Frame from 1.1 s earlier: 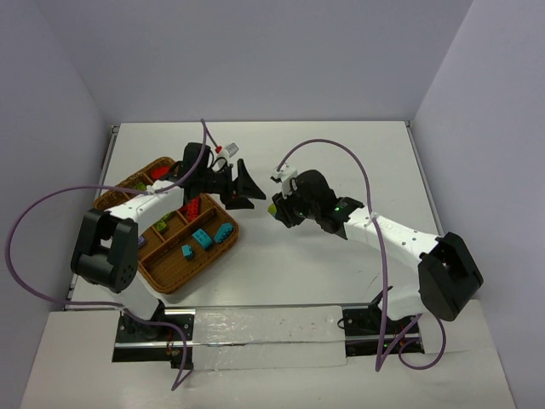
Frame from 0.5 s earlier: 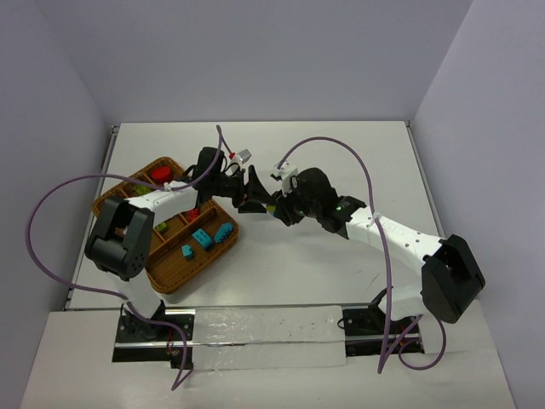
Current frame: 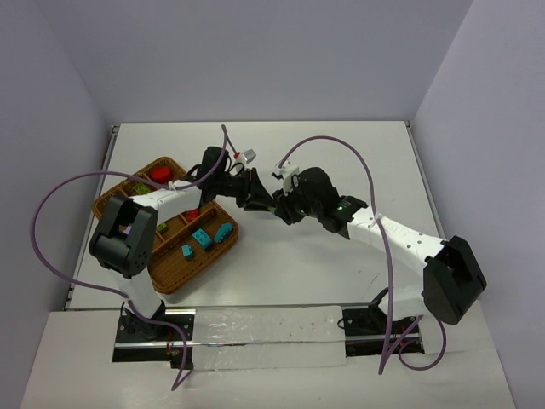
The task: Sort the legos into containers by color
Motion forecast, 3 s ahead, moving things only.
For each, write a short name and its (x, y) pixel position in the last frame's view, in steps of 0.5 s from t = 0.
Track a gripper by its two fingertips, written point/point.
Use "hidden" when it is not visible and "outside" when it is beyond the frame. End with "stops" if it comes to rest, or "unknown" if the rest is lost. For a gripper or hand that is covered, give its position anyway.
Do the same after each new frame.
lime green lego brick: (272, 208) (255, 182) (208, 192) (161, 203) (150, 205) stops
teal lego brick: (277, 211) (280, 208) (259, 212) (237, 215) (217, 229) hidden (201, 253)
robot's left gripper: (273, 208)/(276, 204) (255, 188)/(258, 184) (149, 185)/(154, 177) (143, 206)/(149, 199) (138, 213)/(156, 193) (129, 181)/(151, 161) (133, 173)/(156, 154)
robot's right gripper: (276, 212)/(283, 205) (279, 209)/(287, 202) (279, 208)/(287, 201) (246, 215)/(253, 207) (204, 241)/(209, 233) (187, 251)/(199, 233) (266, 173)/(296, 164)

